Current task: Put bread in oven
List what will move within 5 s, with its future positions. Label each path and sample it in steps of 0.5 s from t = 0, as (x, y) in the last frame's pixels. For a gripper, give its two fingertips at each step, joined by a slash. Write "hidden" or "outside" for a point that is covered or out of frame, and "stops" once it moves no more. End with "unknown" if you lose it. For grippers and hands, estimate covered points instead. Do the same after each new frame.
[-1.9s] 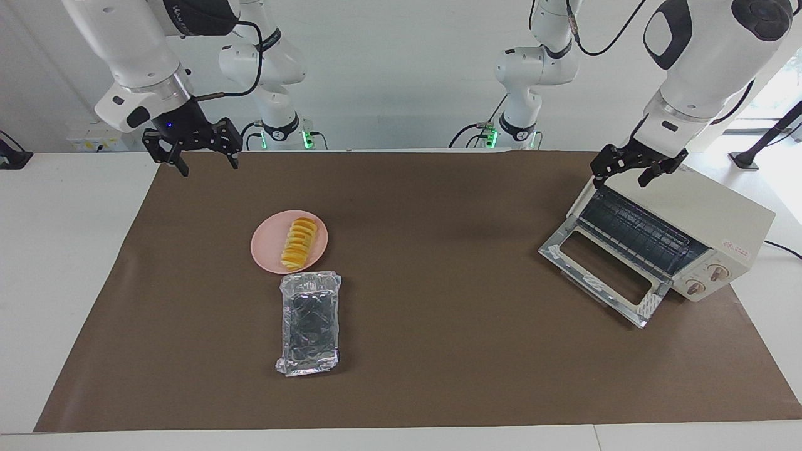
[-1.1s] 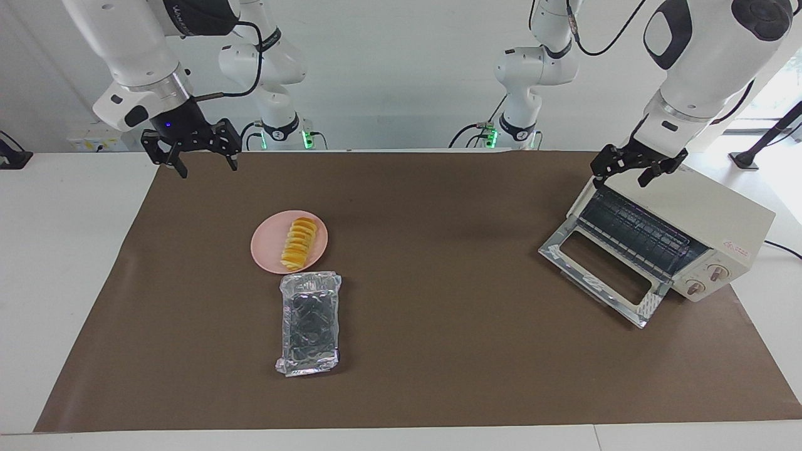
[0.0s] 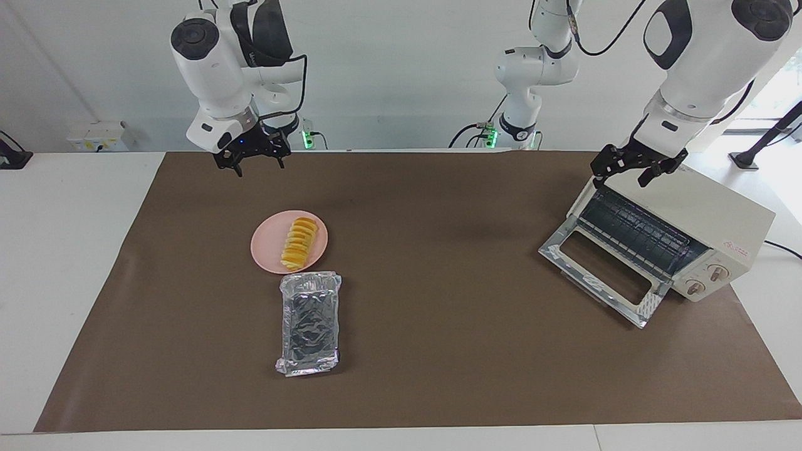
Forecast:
yellow ridged bread: (298, 243) (298, 243) (298, 243) (298, 243) (298, 243) (299, 243) (299, 241) (289, 236) (282, 263) (302, 302) (318, 319)
robot's right gripper: (245, 178)/(283, 170) (254, 218)/(289, 214) (263, 234)/(298, 233) (272, 240)/(306, 239) (274, 245)/(308, 243) (283, 248)/(314, 247) (294, 249)/(304, 249) (284, 235)/(290, 235) (279, 271)/(285, 270) (303, 325)/(309, 324) (314, 330)/(319, 328)

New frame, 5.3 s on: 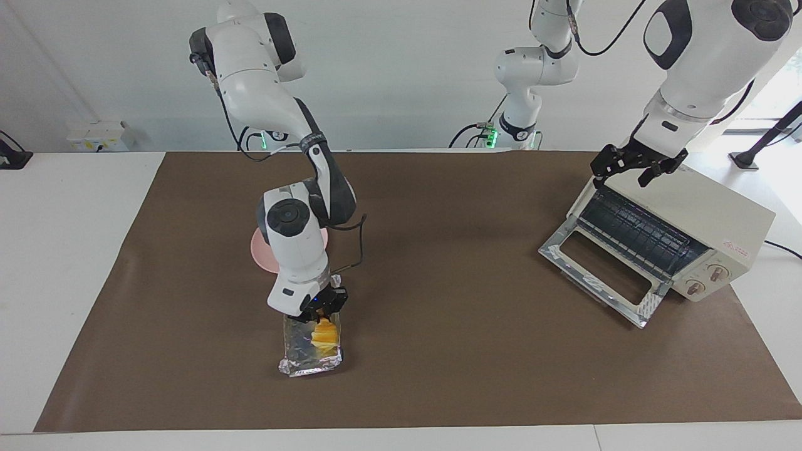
yellow ridged bread: (325, 318) (319, 315) (317, 316) (317, 316) (310, 317) (317, 310) (383, 286) (446, 277) (458, 275) stops
aluminium foil tray: (312, 323) (311, 323) (311, 323) (311, 323) (307, 325) (317, 316) (382, 290) (448, 279) (460, 277) stops
robot's right gripper: (318, 324)/(327, 321) (281, 306)/(319, 295) (249, 317)/(290, 304) (256, 325)/(291, 313) (271, 326)/(279, 323) (277, 318)/(278, 318) (357, 278)/(358, 278) (426, 271)/(426, 271) (432, 272)/(433, 272) (418, 263)/(443, 262) (332, 242)/(374, 243)

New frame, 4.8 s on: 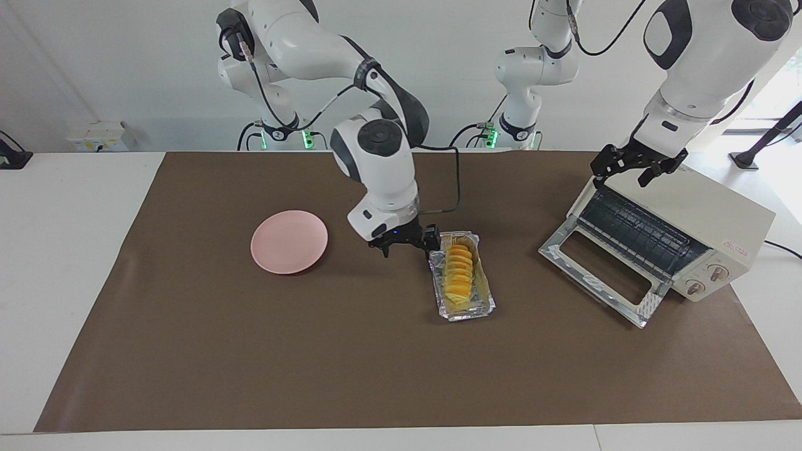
yellow ridged bread: (459, 274) (459, 274) (459, 274) (459, 274) (459, 274) (459, 274) (459, 275) (464, 277) (490, 281) (548, 276) (593, 274)
aluminium foil tray: (460, 276) (460, 276) (460, 276) (460, 276) (460, 276) (460, 276) (460, 276) (465, 279) (494, 283) (554, 279) (600, 275)
robot's left gripper: (599, 185)/(641, 183) (555, 191)/(598, 192) (475, 209)/(517, 210) (426, 246)/(464, 245) (413, 261)/(448, 258) (415, 268)/(446, 266) (423, 275)/(441, 273) (433, 275)/(434, 275) (470, 281)/(471, 281) (529, 287)/(530, 287) (573, 288)/(574, 288)
robot's right gripper: (375, 254)/(414, 256) (266, 233)/(311, 228) (236, 231)/(281, 222) (223, 206)/(268, 199) (198, 174)/(245, 169) (182, 164)/(230, 160) stops

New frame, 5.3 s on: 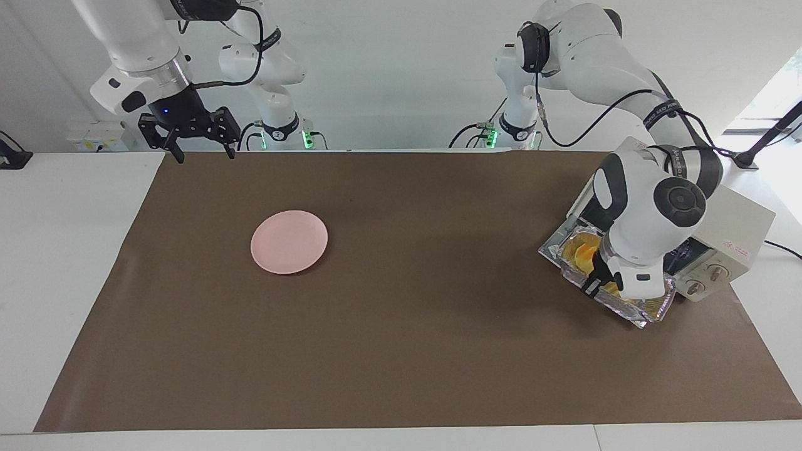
yellow ridged bread: (610, 273) (619, 257) (616, 245) (613, 240) (620, 239) (627, 237) (629, 233) stops
aluminium foil tray: (617, 273) (626, 260) (622, 250) (619, 245) (627, 243) (634, 240) (637, 236) stops
robot's left gripper: (589, 288)/(590, 288) (606, 273)/(606, 272) (602, 264)/(603, 263) (599, 256)/(599, 256) (607, 256)/(607, 255) (616, 252)/(616, 251) (619, 245)/(619, 245) (617, 242)/(617, 242) (611, 247)/(623, 234) (605, 251)/(628, 229) (617, 250)/(641, 227)

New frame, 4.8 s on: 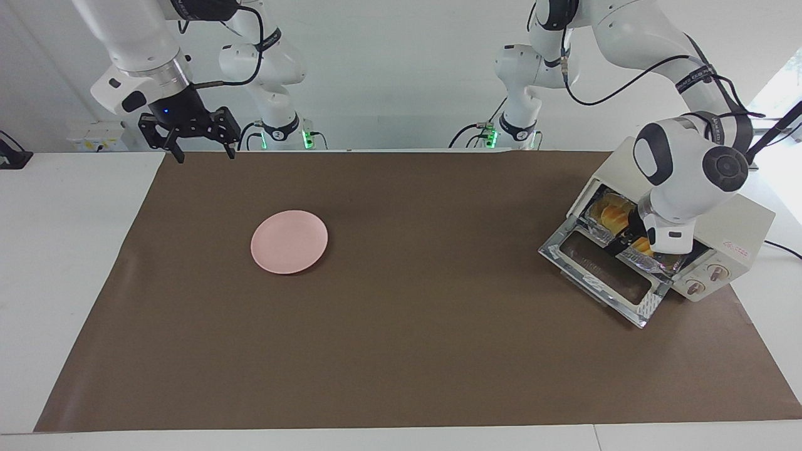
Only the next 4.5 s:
robot's left gripper: (610, 252)/(634, 229) (626, 250)/(652, 227) (648, 225)/(684, 212) (654, 200)/(691, 191) (639, 201)/(677, 194) (619, 199)/(659, 195) (604, 186)/(643, 183) (598, 173)/(636, 170) stops

